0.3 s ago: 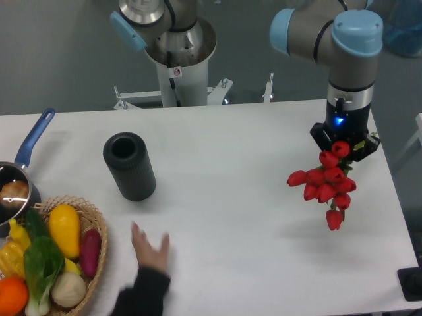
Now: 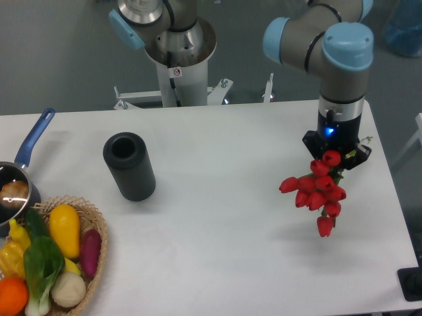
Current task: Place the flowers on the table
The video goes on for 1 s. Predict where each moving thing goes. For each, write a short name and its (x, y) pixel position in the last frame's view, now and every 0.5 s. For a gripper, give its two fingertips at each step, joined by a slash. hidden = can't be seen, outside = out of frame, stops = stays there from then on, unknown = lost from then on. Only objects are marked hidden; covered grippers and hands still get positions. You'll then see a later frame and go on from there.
red tulip bouquet: (321, 188) (297, 202) (278, 213)
robot gripper: (332, 165)/(342, 169) (308, 180)/(318, 184) (288, 192)/(298, 196)

